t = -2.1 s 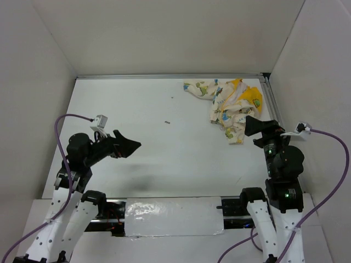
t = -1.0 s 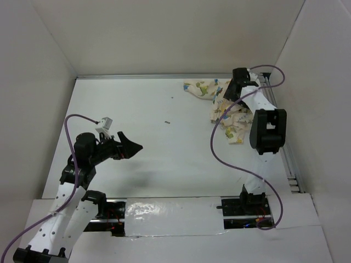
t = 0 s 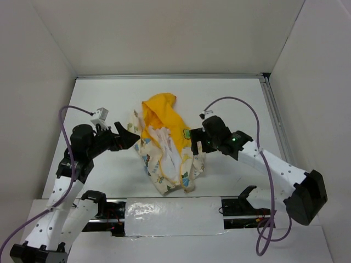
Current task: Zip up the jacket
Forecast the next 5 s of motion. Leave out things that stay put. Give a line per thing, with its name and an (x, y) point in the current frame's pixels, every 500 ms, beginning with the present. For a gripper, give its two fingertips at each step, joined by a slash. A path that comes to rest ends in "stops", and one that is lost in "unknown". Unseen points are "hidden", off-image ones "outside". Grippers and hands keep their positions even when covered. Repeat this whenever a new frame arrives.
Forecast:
yellow and cream printed hooded jacket: (166, 145) (163, 145) (163, 144) (164, 139) (166, 140) (169, 142) (173, 133) (174, 130) stops
robot's left gripper: (126, 137)/(139, 136) (131, 119)/(145, 114) (143, 112)/(156, 108) (139, 110)/(139, 110) (101, 90)/(101, 90) (98, 100)/(98, 100) (113, 116)/(126, 105) (122, 143)/(136, 134) (138, 158)/(150, 149) (148, 149)/(148, 149) (140, 139)/(140, 139)
robot's right gripper: (192, 148)/(210, 144) (199, 152)/(217, 153) (193, 165)/(207, 167) (209, 148)/(209, 148) (254, 123)/(254, 123) (252, 110)/(253, 110) (213, 104)/(230, 111) (222, 140)/(237, 152) (219, 151)/(231, 163) (219, 159)/(221, 161) (220, 154)/(220, 154)

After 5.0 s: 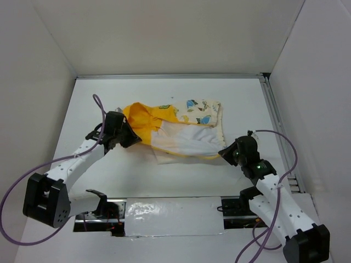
yellow and cream printed hooded jacket: (174, 130) (172, 124) (172, 121) (172, 121) (176, 125) (183, 135) (184, 136) (184, 136) (180, 139) (177, 142) (177, 142)
robot's left gripper: (140, 139)/(140, 139) (138, 120)/(138, 120) (133, 114)/(147, 107) (169, 140)/(183, 137) (151, 126)/(164, 120) (140, 114)/(153, 108) (132, 147)/(146, 140) (129, 148)/(142, 141) (125, 149)/(139, 141) (133, 151)/(146, 145) (155, 177)/(169, 177)
robot's right gripper: (220, 152)/(220, 152) (221, 122)/(221, 122) (220, 105)/(232, 116) (200, 95)/(214, 101) (195, 132)/(208, 138) (185, 162)/(201, 163) (160, 164)/(176, 159) (170, 167)/(171, 167) (148, 151)/(148, 151) (173, 165)/(183, 166) (193, 160)/(204, 164)

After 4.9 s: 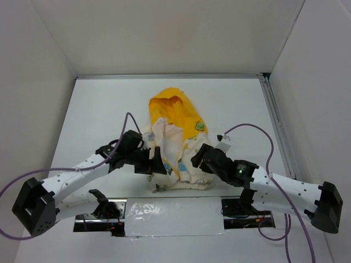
robot's left gripper: (152, 172)/(166, 172) (164, 177)/(177, 177) (168, 177)/(174, 176) (170, 177)/(170, 177) (167, 177)/(167, 177) (167, 173)/(167, 173) (168, 162)/(168, 162) (171, 153)/(171, 153) (173, 153)/(173, 153) (172, 155)/(172, 155) (173, 157)/(173, 157)
robot's right gripper: (192, 159)/(204, 163) (189, 164)/(200, 167) (186, 170)/(197, 172) (178, 173)/(189, 172) (178, 176)/(186, 175) (179, 166)/(179, 166) (177, 169)/(177, 169) (181, 160)/(181, 160) (182, 158)/(182, 158) stops

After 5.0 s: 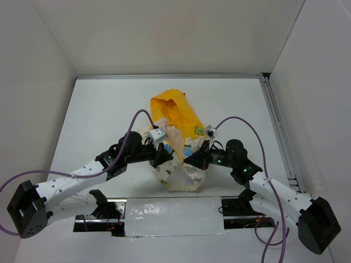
robot's left gripper: (173, 157)/(173, 157) (174, 158)/(174, 158) (174, 159)/(174, 159) (173, 165)/(173, 165) (173, 162)/(173, 162) (174, 161)/(174, 161) (174, 160)/(174, 160) (174, 160)/(174, 160) (175, 161)/(175, 161) stops

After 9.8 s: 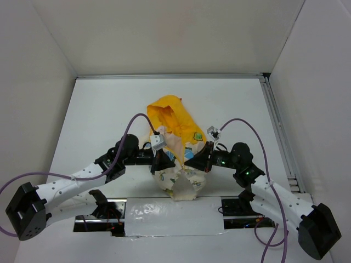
robot's left gripper: (175, 164)/(175, 164) (176, 162)/(178, 171) (180, 168)/(180, 170) (180, 167)/(180, 168) (181, 166)/(181, 166) (181, 154)/(181, 154) (174, 151)/(174, 151) (173, 154)/(174, 154) stops
robot's right gripper: (185, 162)/(185, 161) (184, 160)/(184, 160) (181, 162)/(181, 162) (182, 160)/(182, 159) (182, 155)/(182, 155) (179, 155)/(188, 151) (182, 163)/(189, 158) (172, 165)/(178, 159) (170, 162)/(177, 156) (172, 158)/(173, 156) (172, 153)/(172, 153)

